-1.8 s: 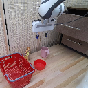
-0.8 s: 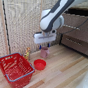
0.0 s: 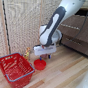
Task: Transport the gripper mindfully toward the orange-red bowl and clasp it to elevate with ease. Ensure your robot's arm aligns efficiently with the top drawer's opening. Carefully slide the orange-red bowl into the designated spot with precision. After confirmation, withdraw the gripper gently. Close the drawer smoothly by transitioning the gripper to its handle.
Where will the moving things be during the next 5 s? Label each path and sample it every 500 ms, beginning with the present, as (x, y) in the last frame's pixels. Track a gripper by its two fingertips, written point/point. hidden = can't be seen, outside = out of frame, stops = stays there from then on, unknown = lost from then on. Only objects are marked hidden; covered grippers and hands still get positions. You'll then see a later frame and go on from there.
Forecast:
orange-red bowl: (40, 65) (40, 65) (40, 65) (40, 65) (39, 64) (39, 61) (41, 55) (42, 48) (42, 40) (42, 31) (44, 22)
gripper: (50, 57)/(42, 59) (49, 62)/(41, 63) (48, 63)/(41, 65) (47, 64)/(42, 65) (45, 64)/(44, 64) (45, 59)/(45, 59) (47, 53)/(47, 53) (48, 47)/(48, 47) (48, 39)/(48, 39) (48, 31)/(48, 31) (50, 22)/(50, 22)

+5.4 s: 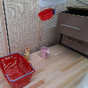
orange-red bowl: (46, 15) (52, 6) (59, 2) (65, 0) (69, 0) (75, 2) (79, 5) (79, 9) hidden hidden hidden
gripper: (53, 14)/(53, 14) (59, 6)/(58, 6) (67, 2)/(66, 2) outside outside outside outside outside outside outside/(86, 7) outside/(80, 5)

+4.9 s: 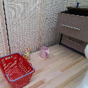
gripper: outside/(81, 5) outside/(78, 3) outside/(78, 1) outside/(80, 0) outside/(81, 2) outside/(78, 5) (85, 0)/(75, 8) (80, 4)/(71, 12) (74, 10)/(66, 18) (71, 15)/(65, 24) (67, 20)/(63, 28)

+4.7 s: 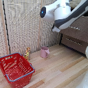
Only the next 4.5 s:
brown fabric drawer: (73, 25) (73, 25) (73, 25) (73, 25) (73, 25) (73, 25) (74, 24) (74, 23) (75, 23) (77, 22)
gripper: (70, 17)/(65, 26) (67, 21)/(62, 30) (69, 22)/(65, 30) (72, 24)/(68, 31) (72, 25)/(68, 33) (72, 26)/(70, 30) (73, 25)/(72, 26) (74, 21)/(73, 22) (75, 22)/(75, 23) (81, 21)/(80, 23)

